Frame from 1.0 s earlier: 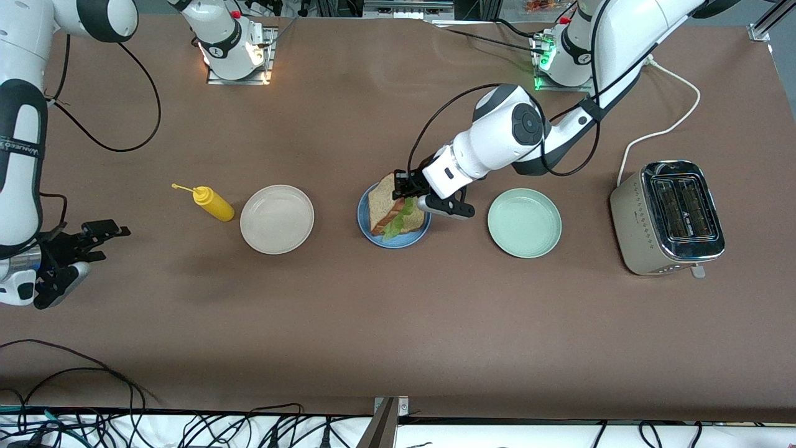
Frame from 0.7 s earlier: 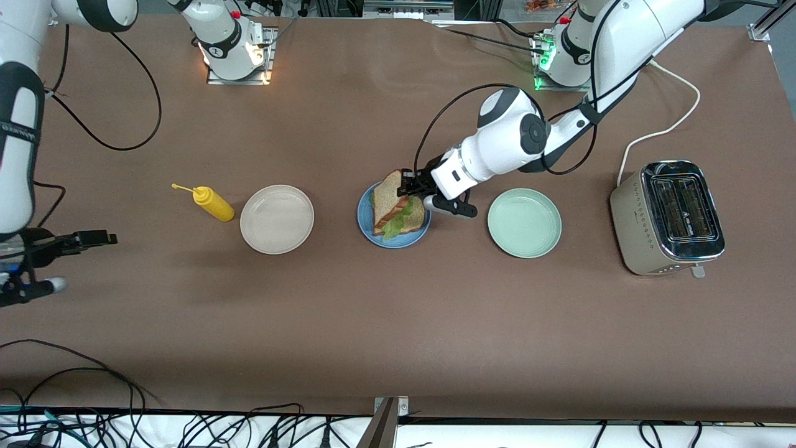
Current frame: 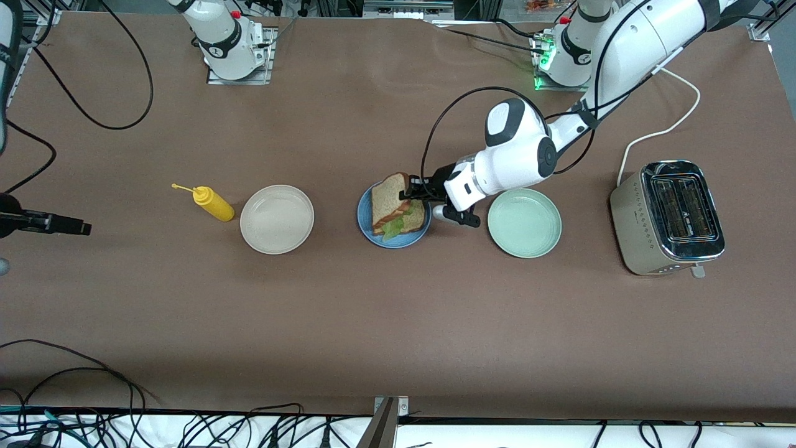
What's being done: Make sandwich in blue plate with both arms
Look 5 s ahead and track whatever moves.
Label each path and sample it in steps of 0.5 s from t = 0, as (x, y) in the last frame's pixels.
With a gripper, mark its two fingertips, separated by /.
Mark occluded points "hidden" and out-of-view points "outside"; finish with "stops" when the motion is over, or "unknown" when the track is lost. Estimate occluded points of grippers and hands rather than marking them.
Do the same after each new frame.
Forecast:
slice of bread: (391, 202) (392, 214) (389, 214) (391, 218) (398, 221) stops
robot's left gripper: (399, 196)/(402, 197) (405, 212)/(408, 213) (399, 206)/(406, 208) (396, 204)/(418, 211) (421, 191)/(451, 201) (496, 186)/(534, 193) (587, 171)/(632, 171) (669, 129)/(723, 134) (675, 144)/(728, 149) (671, 152)/(722, 157) (660, 159)/(710, 165)
robot's right gripper: (44, 225)/(87, 230) (59, 206)/(101, 211) (49, 195)/(93, 201) (54, 187)/(99, 191) (58, 175)/(103, 178) (35, 154)/(84, 158) (12, 131)/(64, 133) outside/(51, 135) (5, 155)/(56, 154) stops

